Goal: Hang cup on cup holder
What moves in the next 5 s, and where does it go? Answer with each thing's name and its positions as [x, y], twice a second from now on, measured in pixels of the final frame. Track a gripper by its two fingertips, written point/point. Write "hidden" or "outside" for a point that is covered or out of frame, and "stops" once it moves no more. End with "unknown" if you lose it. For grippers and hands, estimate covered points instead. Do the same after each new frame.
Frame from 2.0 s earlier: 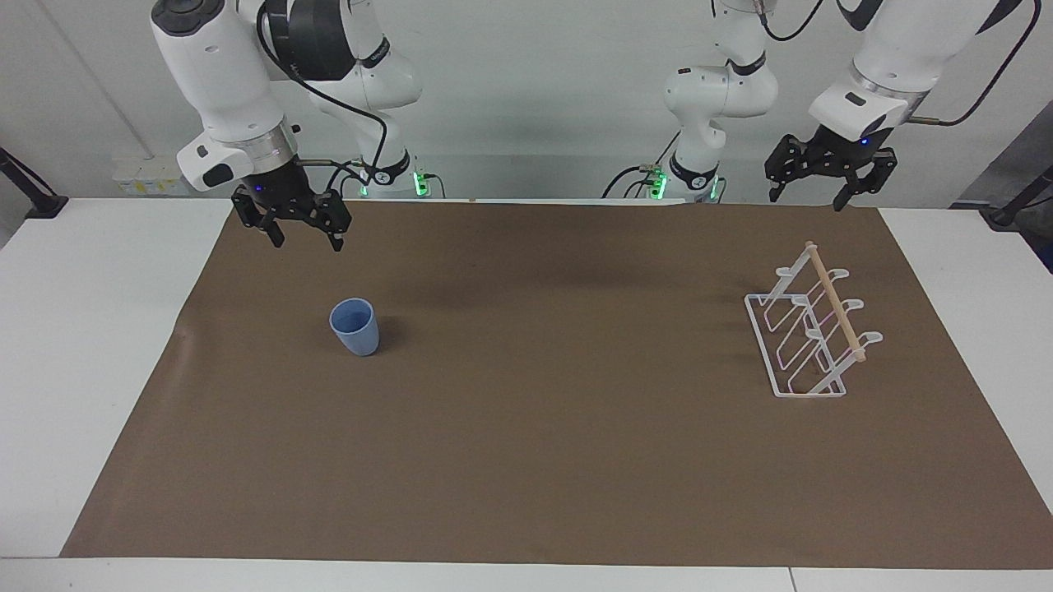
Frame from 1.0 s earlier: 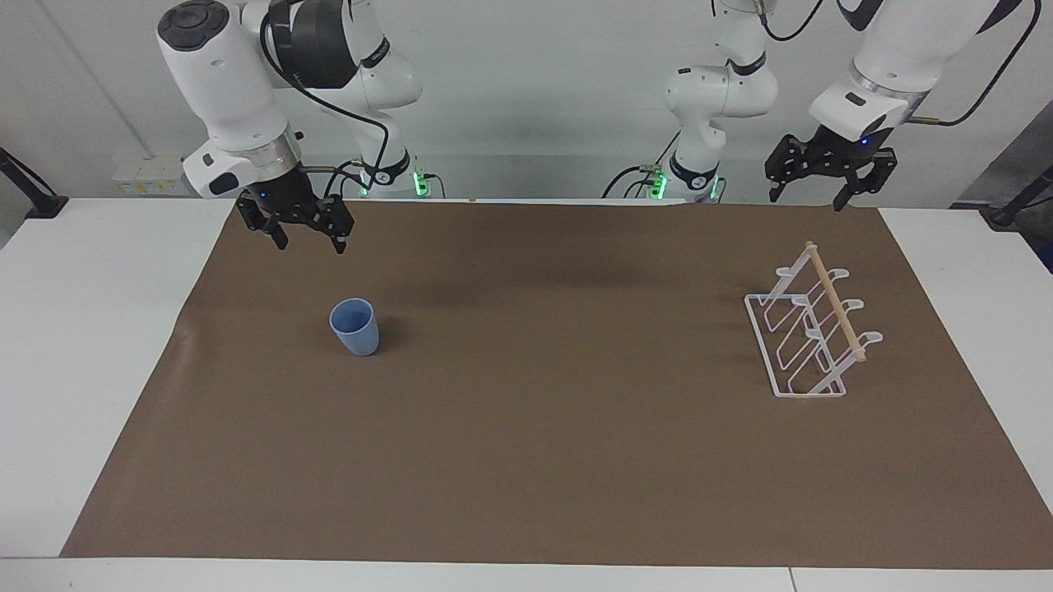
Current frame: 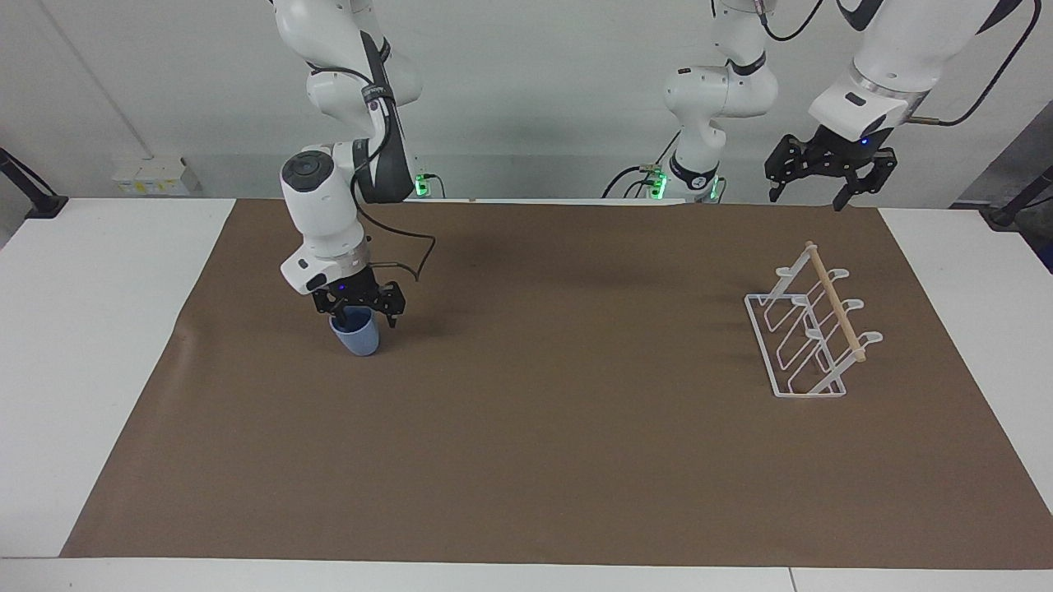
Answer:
blue plastic cup: [354, 327] [354, 327] [353, 327] [338, 311] [339, 276] [487, 228] [572, 189] [619, 167] [647, 157] stops
robot's left gripper: [777, 197]/[836, 204] [777, 197]/[836, 204] [777, 197]/[836, 204] [777, 197]/[836, 204] [777, 197]/[836, 204] [777, 197]/[836, 204] [777, 197]/[836, 204] [773, 195]/[832, 202] [765, 185]/[820, 210] [752, 174]/[789, 215] [722, 162]/[745, 209]
robot's right gripper: [351, 326]/[396, 327] [354, 327]/[394, 327] [371, 328]/[374, 328] [354, 294]/[356, 294] [396, 255]/[399, 255] [507, 214]/[509, 213] [584, 174]/[586, 173] [619, 156]/[620, 156] [648, 153]/[649, 153] stops

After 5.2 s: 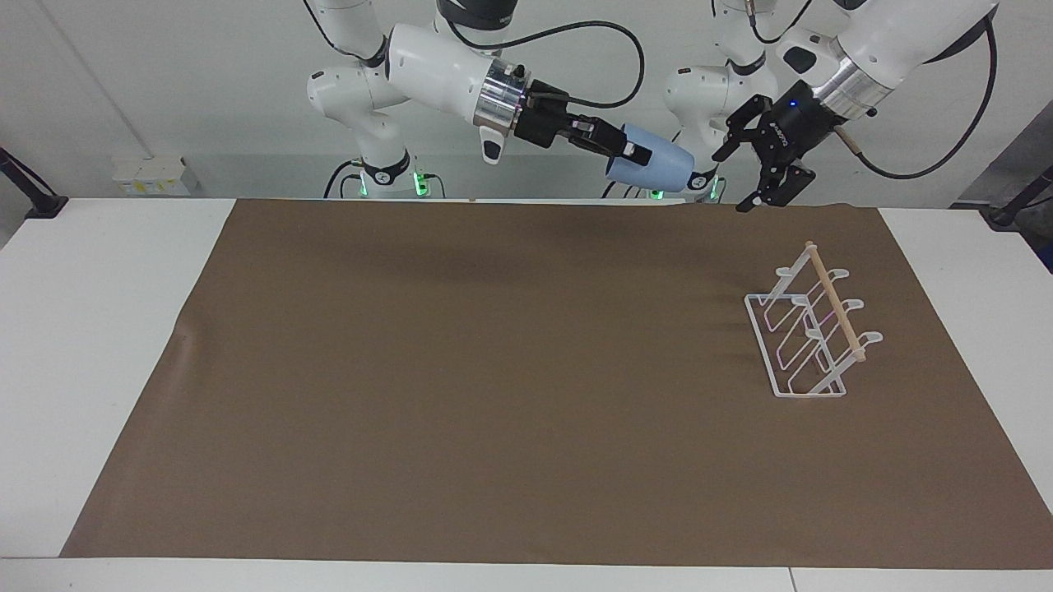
blue plastic cup: [652, 161] [648, 163] [647, 163] [649, 165] [667, 177] [694, 193] [735, 207] [794, 227] [806, 235] [831, 268] [849, 299]
robot's left gripper: [711, 157]/[730, 204] [669, 150]/[681, 195] [650, 148]/[658, 189] [653, 156]/[658, 191] [665, 164]/[671, 198] [702, 182]/[709, 214] [761, 195]/[771, 227] [800, 211]/[813, 240] [823, 229]/[840, 256] [847, 259]/[860, 287] [859, 284]/[874, 313]
robot's right gripper: [647, 158]/[648, 158] [646, 161]/[647, 161] [645, 162]/[646, 162] [646, 163]/[647, 163] [639, 163]/[648, 161] [635, 165]/[647, 162] [553, 223]/[582, 206] [432, 251]/[464, 239] [361, 243]/[392, 239] [337, 243]/[368, 242] [334, 235]/[379, 234]

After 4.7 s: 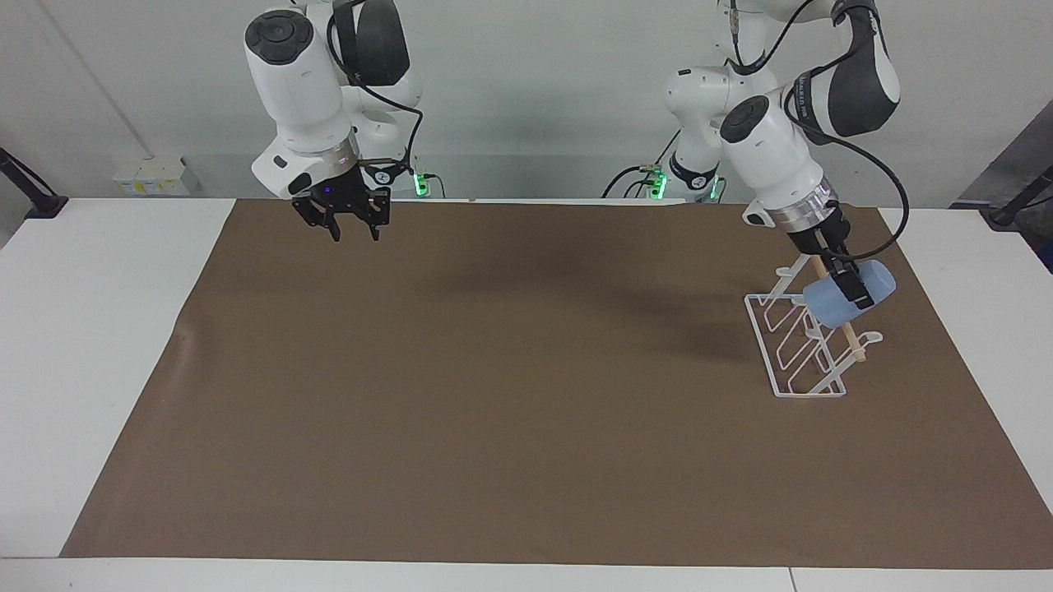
blue plastic cup: [847, 293] [849, 303] [835, 325] [804, 350] [795, 350] stops
robot's left gripper: [854, 272]/[868, 301] [857, 288]/[872, 316] [849, 287]/[874, 317] [846, 280]/[879, 309] [822, 240]/[870, 264] [806, 224]/[867, 245] [779, 220]/[844, 231] [778, 206]/[842, 214] [796, 188]/[860, 195] [796, 195]/[856, 203] [798, 199]/[856, 203]
robot's right gripper: [340, 239]/[372, 238] [331, 233]/[382, 232] [329, 233]/[383, 232] [329, 233]/[383, 232] [318, 233]/[372, 233] [307, 233]/[361, 235] stops

